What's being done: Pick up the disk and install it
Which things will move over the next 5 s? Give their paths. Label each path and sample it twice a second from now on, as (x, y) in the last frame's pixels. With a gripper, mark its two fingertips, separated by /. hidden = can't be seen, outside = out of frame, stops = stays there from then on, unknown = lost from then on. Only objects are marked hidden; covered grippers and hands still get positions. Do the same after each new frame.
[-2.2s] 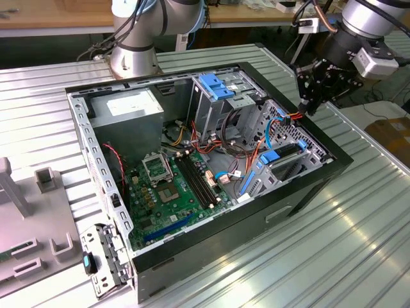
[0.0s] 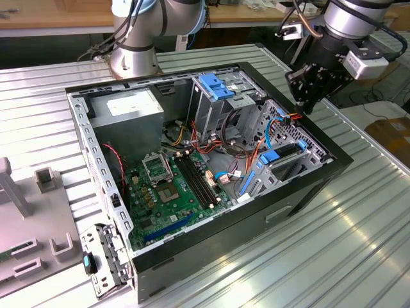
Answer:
black two-finger gripper: (299, 111)/(307, 114) (299, 111)/(307, 115) (298, 112)/(307, 116) (298, 113)/(307, 116) (299, 114)/(306, 117) (301, 114)/(306, 116) (303, 114)/(308, 116) (305, 116)/(309, 117) (305, 117)/(309, 119) (304, 119)/(309, 121) (302, 122)/(306, 123)

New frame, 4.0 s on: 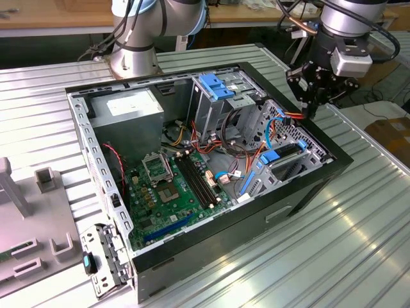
SATA power cable plug with red and yellow wires: (307, 117) (307, 119) (304, 121) (300, 124) (299, 125) (299, 126) (298, 127) (297, 128) (295, 130) (292, 135) (293, 137)
black two-finger gripper: (305, 117)/(309, 119) (304, 119)/(309, 121) (302, 122)/(306, 123) (297, 125)/(302, 126) (297, 126)/(301, 127) (297, 127)/(301, 128) (296, 127)/(300, 129) (295, 128)/(299, 130) (293, 130)/(297, 132) (290, 134)/(294, 136) (291, 137)/(295, 139)

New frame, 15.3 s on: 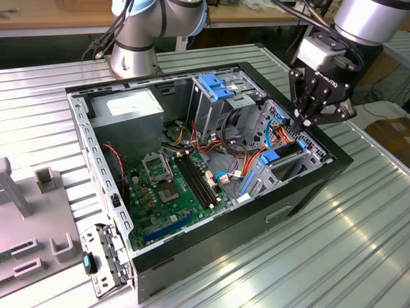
black two-finger gripper: (293, 130)/(297, 132) (290, 127)/(293, 129) (287, 119)/(291, 121) (285, 114)/(290, 117) (282, 116)/(290, 122) (283, 121)/(290, 126) (284, 126)/(290, 130) (285, 130)/(290, 134) (284, 133)/(289, 137) (283, 137)/(288, 140) (282, 140)/(287, 143)

